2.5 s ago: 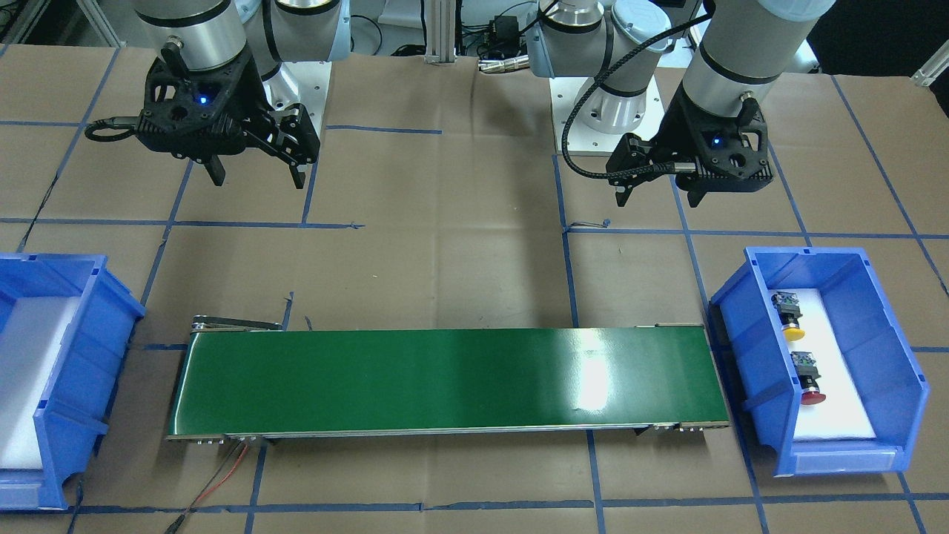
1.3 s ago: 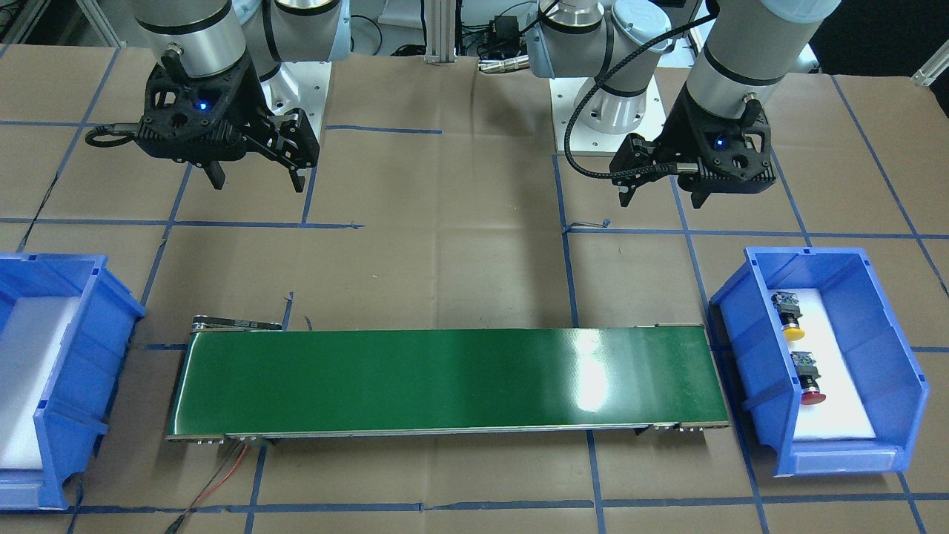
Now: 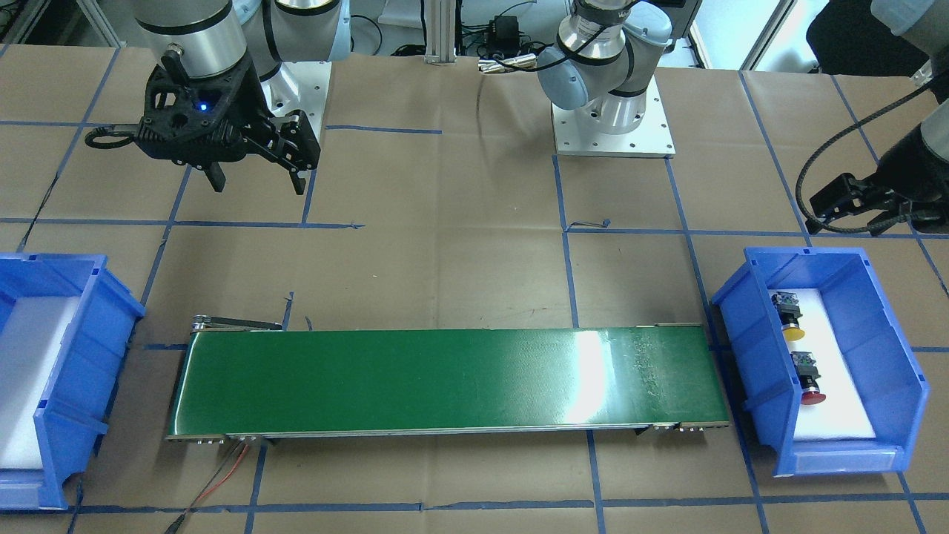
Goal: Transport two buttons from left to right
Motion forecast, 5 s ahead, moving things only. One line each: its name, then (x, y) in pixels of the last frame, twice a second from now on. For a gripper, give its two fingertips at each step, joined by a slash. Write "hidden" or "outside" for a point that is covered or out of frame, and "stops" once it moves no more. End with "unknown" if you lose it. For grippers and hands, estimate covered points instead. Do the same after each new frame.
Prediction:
yellow push button: (789, 314) (789, 314) (789, 314) (789, 314) (789, 314) (789, 314) (796, 317) (832, 312) (863, 295) (808, 306) (753, 318)
robot's left gripper: (868, 231)/(810, 230) (860, 265)/(806, 265) (830, 288)/(780, 288) (815, 305)/(766, 305) (808, 311)/(760, 311) (804, 315)/(766, 315) (802, 318)/(780, 318) (841, 314)/(818, 315) (888, 286)/(863, 286) (878, 288)/(852, 289) (772, 310)/(745, 314)
robot's right gripper: (300, 191)/(227, 188) (300, 192)/(227, 189) (300, 192)/(227, 189) (300, 192)/(227, 189) (299, 195)/(225, 193) (298, 201)/(225, 198) (293, 201)/(217, 197) (287, 207)/(211, 203) stops

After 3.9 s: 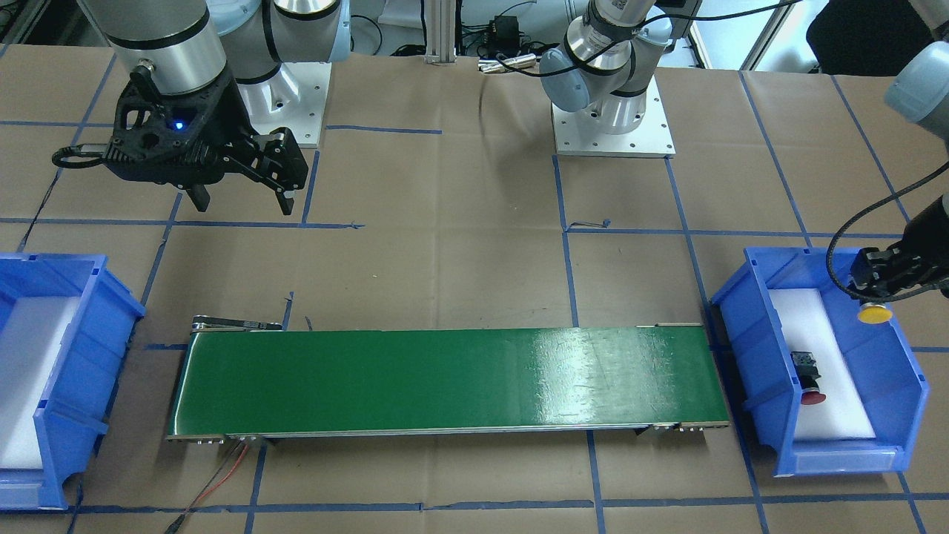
yellow push button: (870, 294) (816, 305) (761, 316) (716, 334) (675, 354) (640, 369) (626, 369) (613, 368) (599, 368) (589, 369) (576, 369)
robot's left gripper: (884, 290)/(859, 290) (885, 285)/(859, 286) (790, 307)/(763, 311) (705, 330)/(681, 334) (664, 362)/(641, 367) (648, 362)/(626, 368) (680, 355)/(627, 368) (714, 307)/(652, 318) (775, 290)/(709, 297) (871, 290)/(807, 294) (912, 300)/(854, 302)

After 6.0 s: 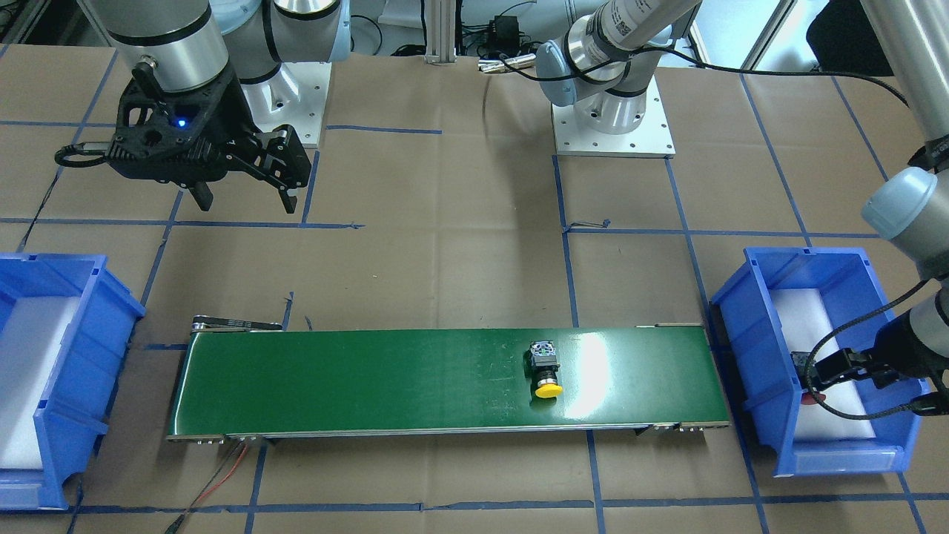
yellow push button: (544, 369) (533, 369) (521, 369) (506, 370) (490, 371) (475, 371) (463, 371) (448, 371) (431, 372) (416, 372) (402, 372)
red push button: (807, 377) (807, 378) (809, 378) (833, 369) (857, 360) (858, 351) (836, 341) (785, 339) (710, 343) (690, 352) (679, 360)
robot's left gripper: (875, 380)/(820, 383) (845, 392)/(794, 393) (837, 390)/(790, 392) (826, 391)/(808, 392) (854, 381)/(835, 382) (881, 359)/(861, 359) (856, 352)/(835, 352) (772, 354)/(750, 356) (714, 355)/(694, 358) (694, 371)/(675, 374) (691, 378)/(670, 380)

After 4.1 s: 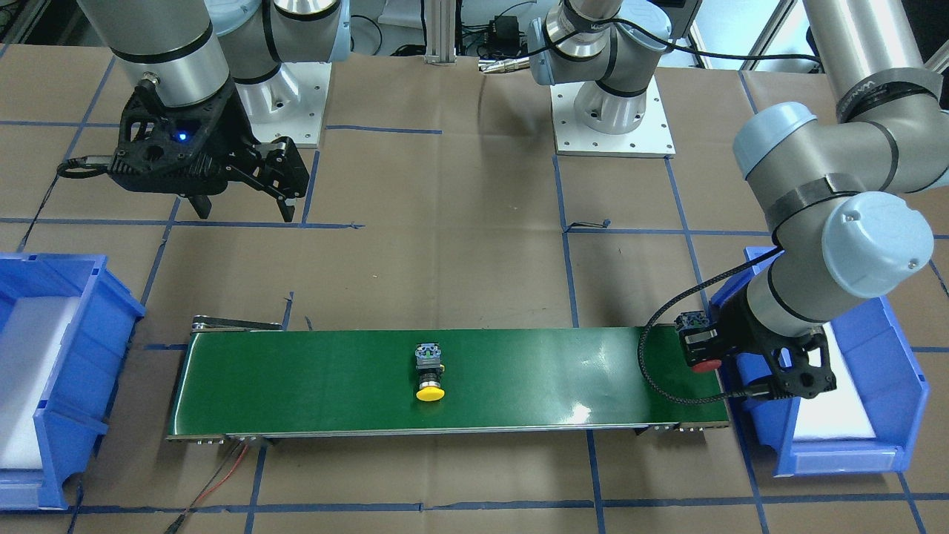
yellow push button: (429, 372) (414, 372) (400, 372) (386, 372) (371, 372) (357, 372) (341, 373) (325, 374) (308, 375) (293, 377) (262, 375)
red push button: (700, 344) (689, 353) (678, 362) (665, 366) (650, 366) (635, 366) (622, 367) (607, 368) (592, 369) (577, 369) (561, 369)
robot's left gripper: (711, 356)/(691, 359) (693, 373)/(673, 375) (691, 378)/(670, 381) (726, 373)/(669, 380) (740, 325)/(679, 332) (706, 253)/(641, 257) (697, 241)/(631, 243) stops
robot's right gripper: (288, 218)/(213, 214) (290, 222)/(215, 219) (291, 224)/(215, 221) (290, 225)/(214, 221) (294, 234)/(220, 231) (302, 294)/(232, 291) (308, 346)/(240, 343) (313, 365)/(248, 362) (319, 355)/(259, 352) (318, 363)/(265, 359) (298, 368)/(271, 366)

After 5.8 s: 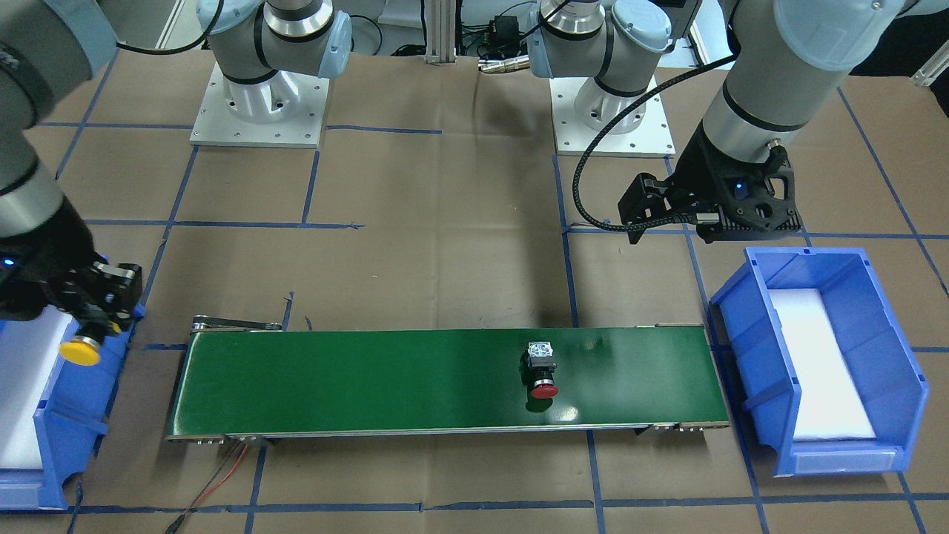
yellow push button: (89, 332) hidden hidden (10, 348) (30, 342) (49, 337) stops
red push button: (541, 369) (527, 369) (514, 370) (502, 371) (488, 371) (475, 371) (459, 371) (442, 372) (428, 372) (414, 372) (401, 372)
robot's right gripper: (129, 325)/(96, 322) outside outside (44, 343)/(16, 345) (73, 333)/(47, 334) (82, 329)/(46, 330) (73, 329)/(13, 331) (22, 314)/outside outside (73, 286)/outside (167, 280)/(91, 268)

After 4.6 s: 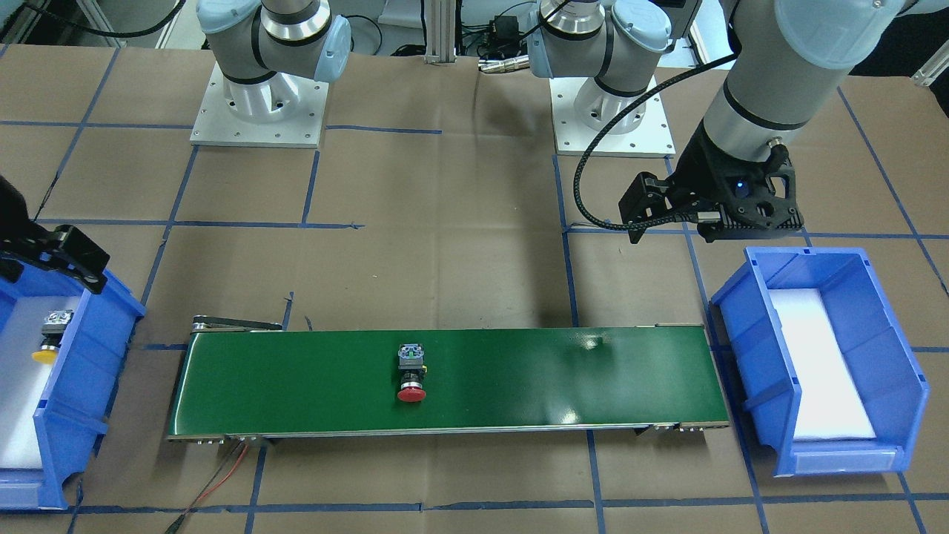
red push button: (411, 372) (397, 372) (383, 372) (370, 372) (356, 373) (342, 373) (328, 374) (314, 374) (301, 374) (287, 375) (273, 376)
robot's right gripper: (99, 286)/(22, 276) (186, 278)/(109, 266) (215, 281)/(143, 269) (227, 312)/(159, 301) (243, 334)/(178, 325) (246, 338)/(183, 330) (247, 341)/(184, 332) (265, 343)/(204, 335) (295, 348)/(236, 342) (310, 353)/(252, 348) (310, 361)/(257, 356)

